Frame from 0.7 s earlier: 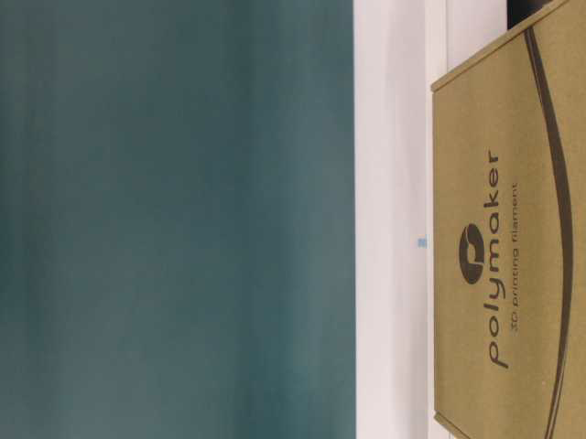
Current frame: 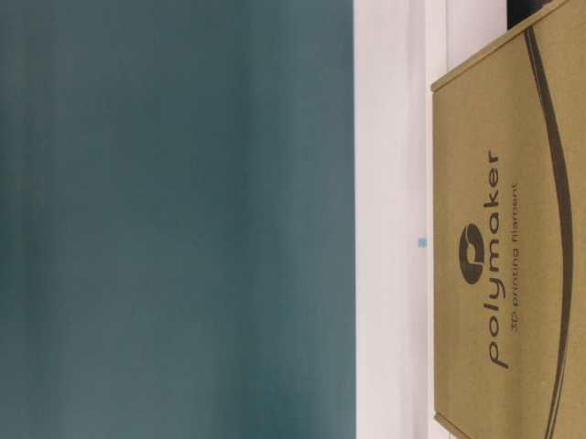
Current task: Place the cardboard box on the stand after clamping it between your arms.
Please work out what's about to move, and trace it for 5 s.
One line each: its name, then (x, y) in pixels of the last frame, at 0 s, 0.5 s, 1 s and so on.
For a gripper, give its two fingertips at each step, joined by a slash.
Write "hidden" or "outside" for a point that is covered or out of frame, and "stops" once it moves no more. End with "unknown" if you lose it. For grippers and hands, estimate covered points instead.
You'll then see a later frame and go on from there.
brown Polymaker cardboard box: (560, 258) (560, 258) (560, 258) (560, 260) (560, 264) (519, 264) (411, 265) (350, 257) (338, 247) (337, 244) (344, 243)
left gripper: outside outside outside outside outside outside outside (316, 418)/(353, 437) (314, 398)/(349, 419) (316, 380)/(349, 401) (322, 373)/(354, 395)
right gripper: outside outside outside (542, 50)/(584, 16) (548, 59)/(584, 25) (500, 63)/(550, 27) (378, 68)/(425, 35) (316, 82)/(359, 54) (315, 100)/(356, 69) (322, 107)/(363, 75) (333, 110)/(373, 81)

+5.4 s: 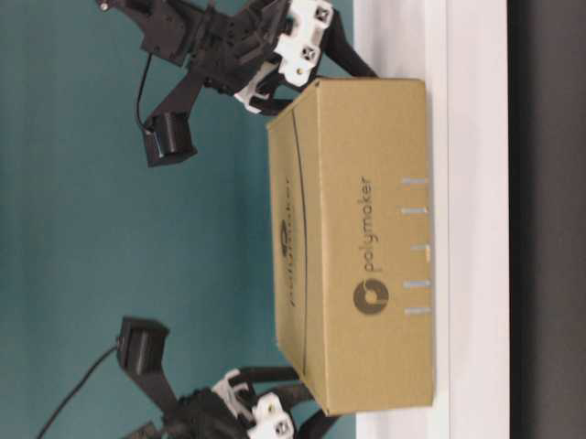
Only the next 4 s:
brown Polymaker cardboard box: (350, 242) (364, 249) stops
left gripper: (327, 368)/(359, 390) (313, 405)/(342, 424) outside outside outside outside outside outside outside
right gripper: (342, 112)/(382, 86) (324, 80)/(355, 70) (269, 42)/(293, 35) (223, 14)/(233, 8) outside outside outside outside outside

